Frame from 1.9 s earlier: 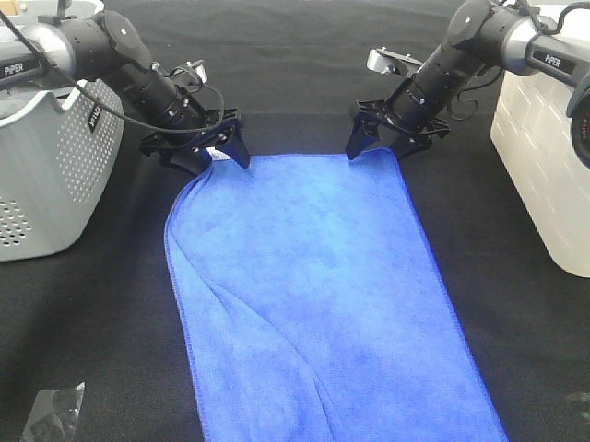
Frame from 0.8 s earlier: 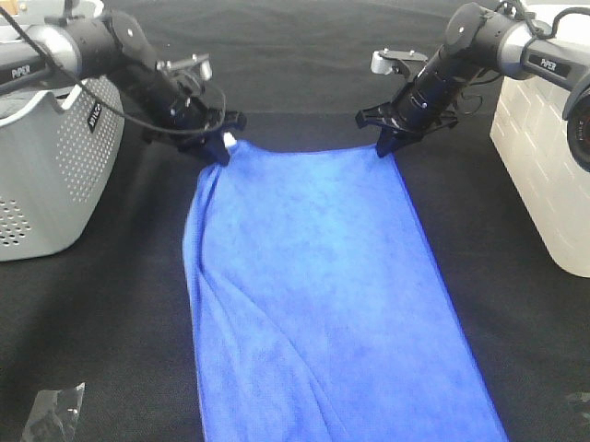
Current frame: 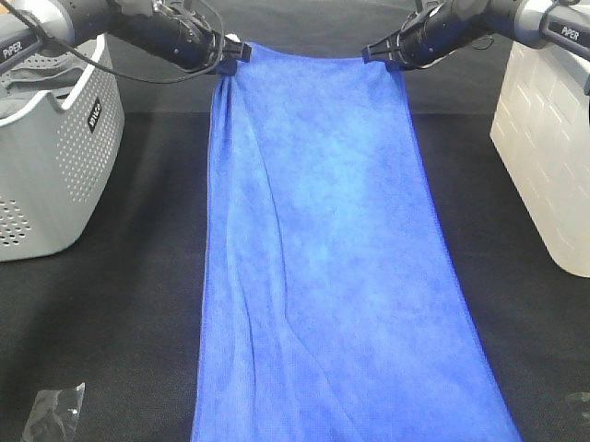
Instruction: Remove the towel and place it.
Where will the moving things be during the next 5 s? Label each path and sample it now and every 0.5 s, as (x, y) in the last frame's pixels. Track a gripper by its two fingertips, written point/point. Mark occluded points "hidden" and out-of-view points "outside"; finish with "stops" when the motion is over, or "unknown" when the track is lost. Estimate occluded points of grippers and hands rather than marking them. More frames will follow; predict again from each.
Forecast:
blue towel: (332, 271) (333, 274) (333, 280) (333, 285) (332, 291) stops
left gripper: (232, 75)/(237, 72) (250, 77)/(254, 74) (250, 92)/(255, 88) (250, 108)/(255, 104) (246, 114)/(259, 107) (221, 102)/(261, 99) (204, 100)/(259, 94) (170, 133)/(237, 137) (114, 231)/(197, 250) (105, 346)/(199, 375) (170, 396)/(246, 416)
right gripper: (385, 68)/(390, 71) (384, 68)/(389, 71) (382, 83)/(387, 86) (380, 99)/(385, 102) (373, 97)/(387, 103) (391, 92)/(425, 87) (413, 63)/(460, 57) (465, 74)/(524, 73) (537, 105)/(583, 106) (583, 99)/(588, 102) (585, 97)/(588, 101)

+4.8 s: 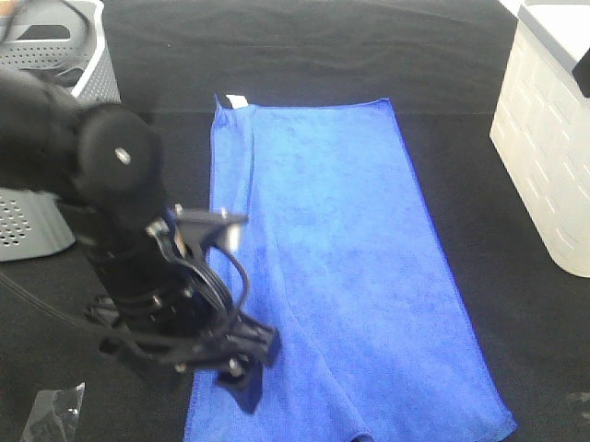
left gripper: (166, 389)/(250, 413) (177, 407)/(240, 422) (187, 424)/(231, 432) (198, 433)/(208, 431) (158, 440)/(168, 440) (122, 440)/(164, 440) (110, 407)/(187, 438) (27, 293)/(114, 321) outside outside outside
right gripper: (585, 97)/(588, 101) (585, 97)/(588, 102) (585, 98)/(588, 102) (585, 99)/(588, 102) (585, 99)/(588, 102) (579, 96)/(588, 100) (577, 96)/(588, 99) (573, 94)/(588, 97) outside outside outside

